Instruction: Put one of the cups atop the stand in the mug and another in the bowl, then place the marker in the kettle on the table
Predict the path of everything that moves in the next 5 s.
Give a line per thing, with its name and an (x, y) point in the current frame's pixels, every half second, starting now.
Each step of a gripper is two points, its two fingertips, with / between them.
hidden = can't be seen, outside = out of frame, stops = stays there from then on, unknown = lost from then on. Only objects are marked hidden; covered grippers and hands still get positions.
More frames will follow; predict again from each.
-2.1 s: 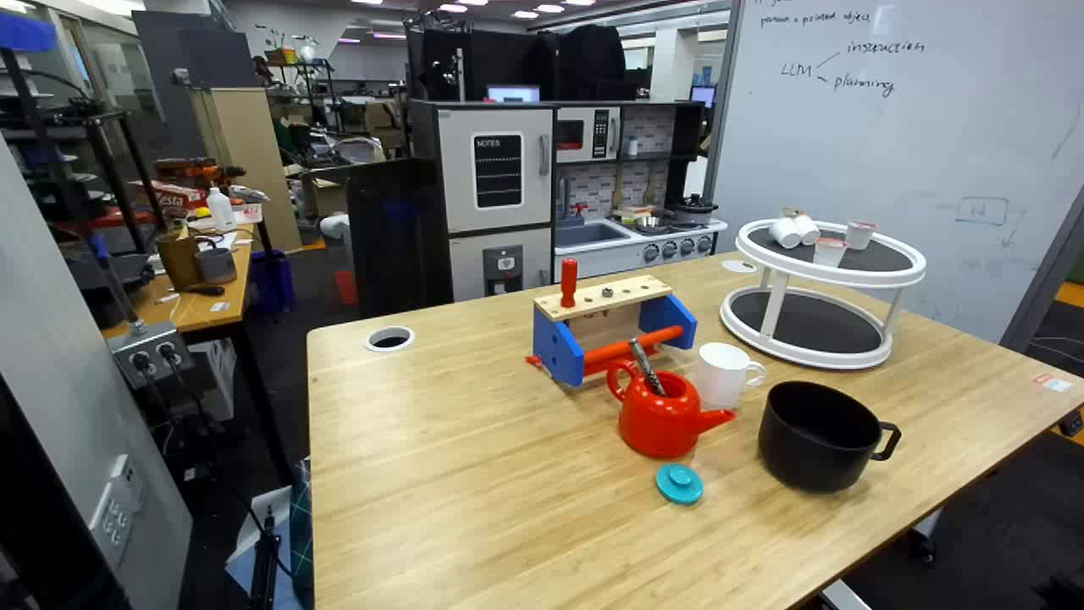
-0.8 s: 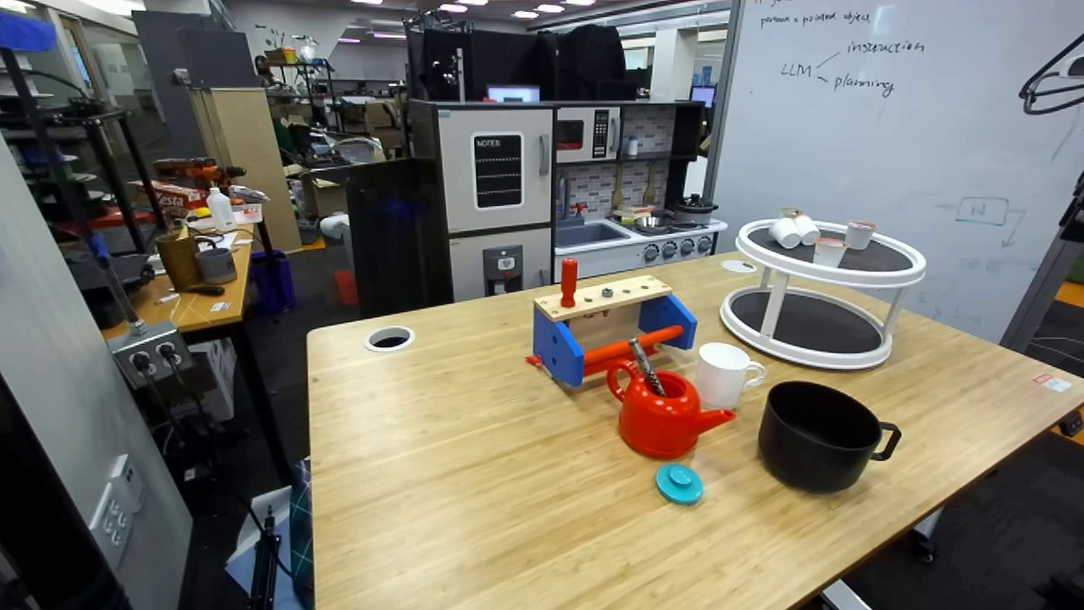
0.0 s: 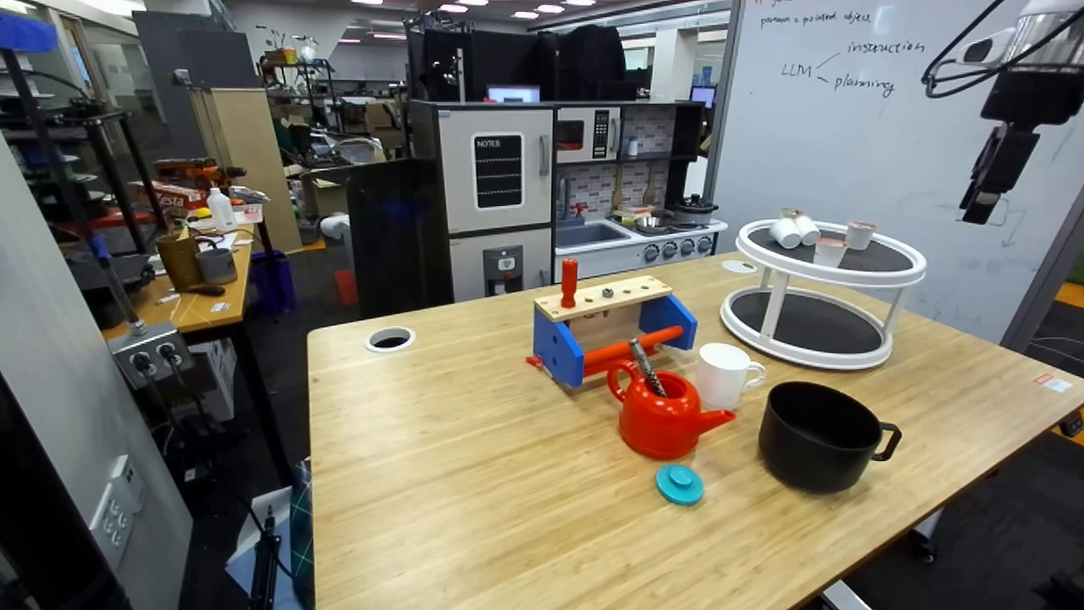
gripper: (969, 209)/(974, 221) (970, 209)/(975, 222) (986, 204)/(974, 225) (944, 199)/(932, 223) (917, 206)/(915, 224) (900, 206)/(903, 224) (881, 217)/(887, 235) (865, 217)/(872, 234) (850, 205)/(853, 220) (846, 216)/(850, 230) (839, 229)/(845, 243)

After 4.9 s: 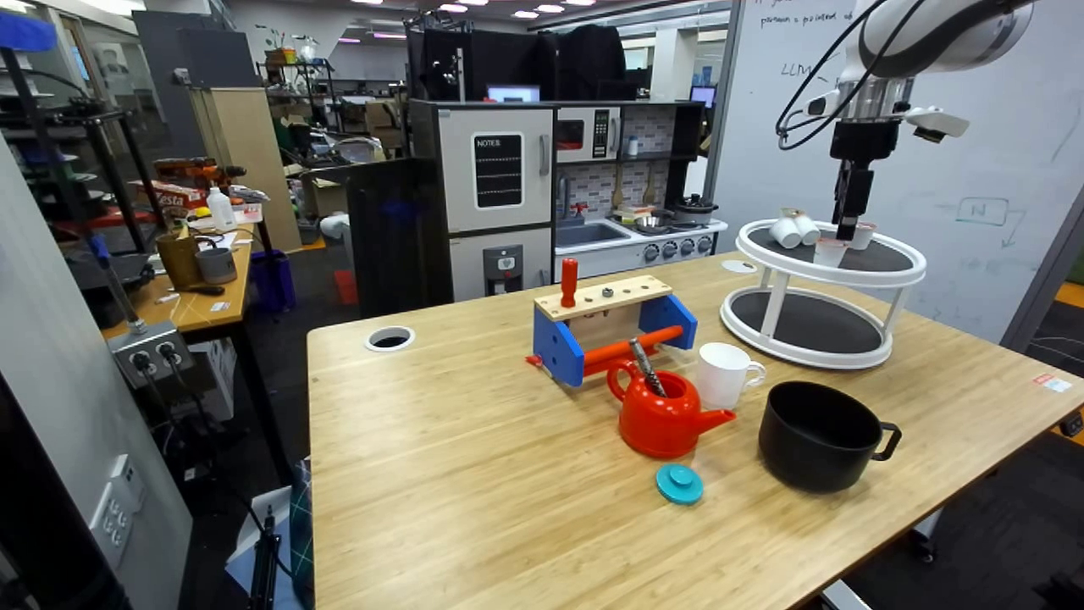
small white coffee pod cup with red lid: (828, 252) (828, 252) (828, 252) (828, 252) (828, 252) (828, 252) (831, 248) (837, 242) (846, 239) (856, 236) (865, 234)
gripper: (838, 225)/(844, 239) (846, 232)/(851, 246) (841, 237)/(846, 251) (836, 233)/(840, 248) (837, 239)/(841, 253) (834, 246)/(838, 258) (835, 249)/(837, 256) (841, 240)/(843, 248) (869, 230)/(873, 238) (894, 229)/(905, 238) (871, 226)/(884, 235)

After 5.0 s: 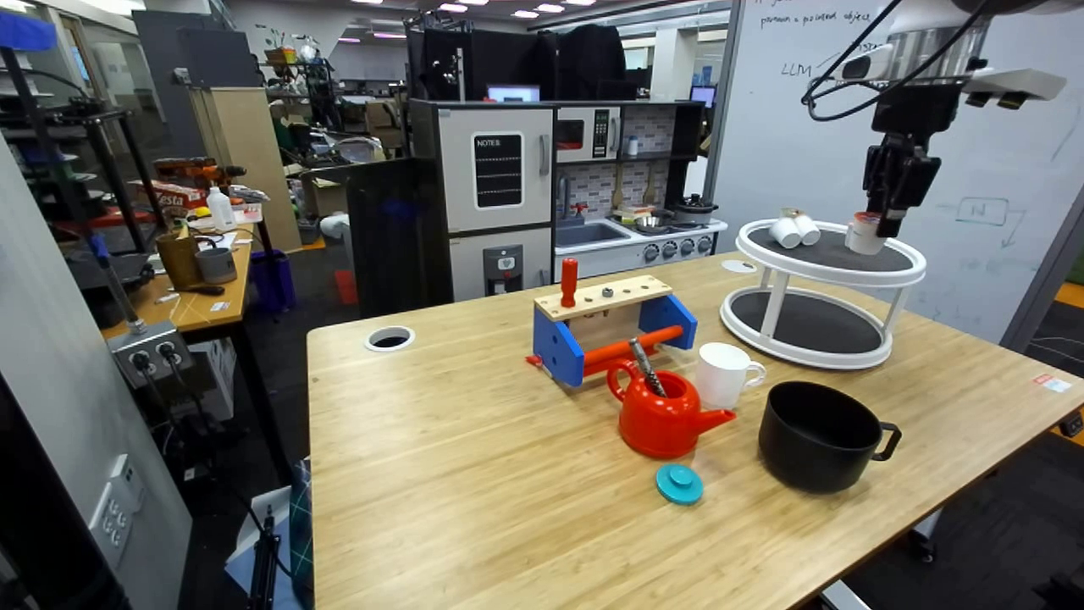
small white coffee pod cup with red lid: (865, 234) (823, 244) (805, 251) (796, 240) (792, 243) (772, 254) (759, 278) (756, 299) (751, 311) (748, 319) (746, 322)
gripper: (871, 226)/(884, 235) (821, 241)/(837, 252) (800, 236)/(814, 247) (801, 232)/(814, 243) (801, 233)/(814, 244) (768, 247)/(780, 258) (759, 272)/(771, 283) (758, 291)/(771, 302) (750, 307)/(765, 317) (748, 312)/(763, 322) (747, 315)/(761, 326)

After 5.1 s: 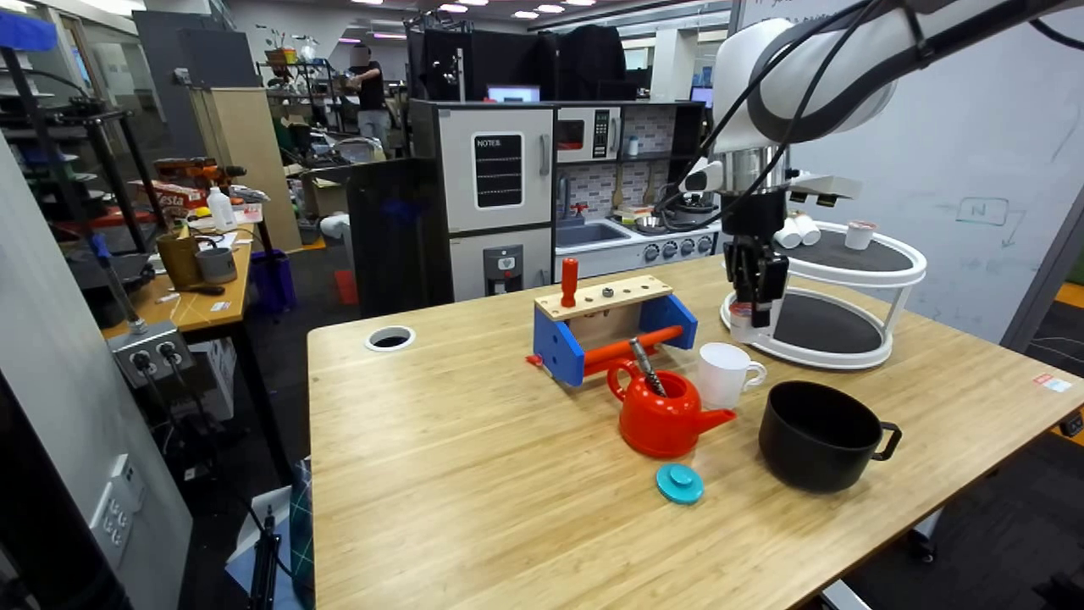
small white coffee pod cup with red lid: (745, 322) (723, 327) (728, 335) (733, 339) (731, 340) (729, 342) (727, 347) (725, 354) hidden hidden hidden
gripper: (744, 316)/(758, 326) (720, 321)/(731, 331) (729, 328)/(741, 338) (733, 334)/(745, 343) (731, 343)/(743, 352) (728, 336)/(740, 345) (729, 336)/(741, 345) (726, 332)/(744, 345) (723, 327)/(746, 344) (731, 320)/(751, 334) (761, 295)/(769, 301)

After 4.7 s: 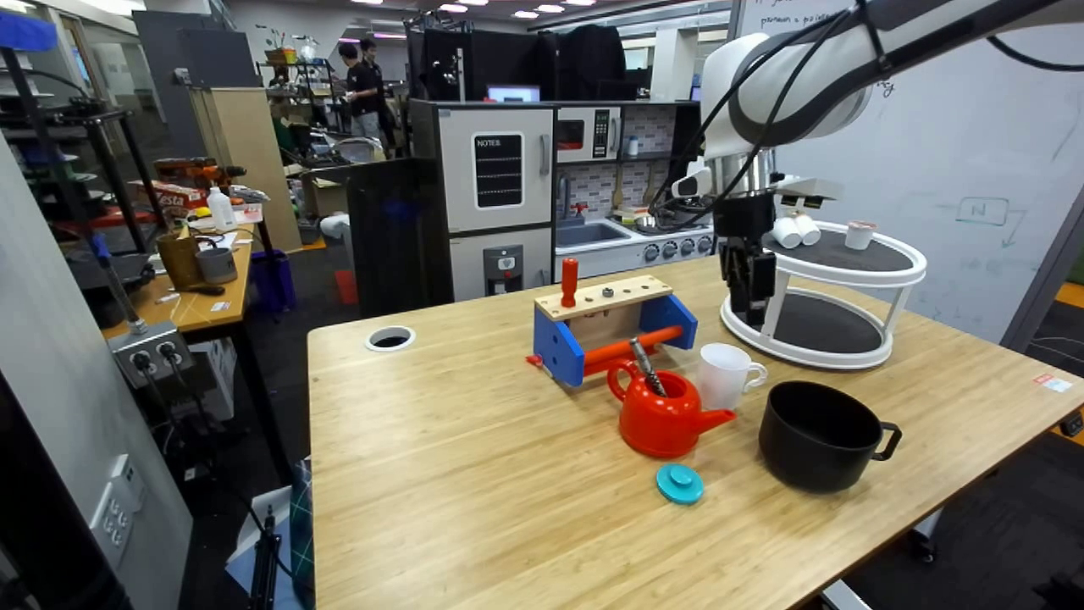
gripper: (739, 311)/(755, 324) (777, 294)/(781, 297) (807, 285)/(812, 290) (777, 305)/(806, 324) (760, 288)/(803, 312) (777, 268)/(804, 287) (764, 265)/(785, 281) (770, 265)/(781, 282) (794, 250)/(778, 263) (830, 256)/(797, 264) (829, 257)/(796, 264)

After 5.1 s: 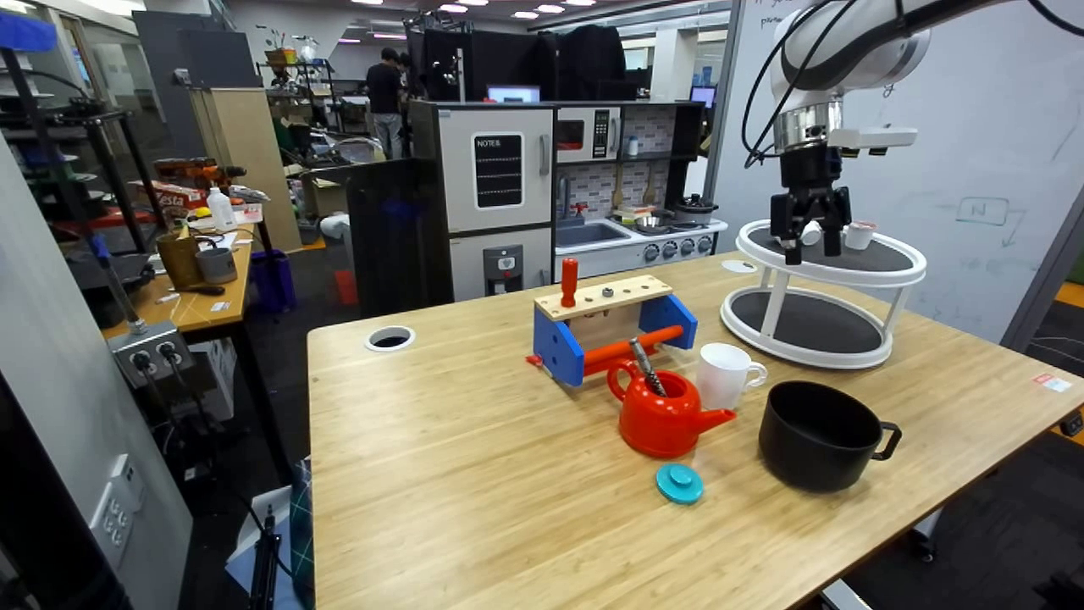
gripper: (830, 257)/(795, 265) (851, 241)/(803, 248) (871, 244)/(816, 250) (865, 244)/(808, 246) (866, 244)/(809, 247) (878, 231)/(820, 236) (882, 238)/(824, 242) (892, 236)/(835, 238) stops

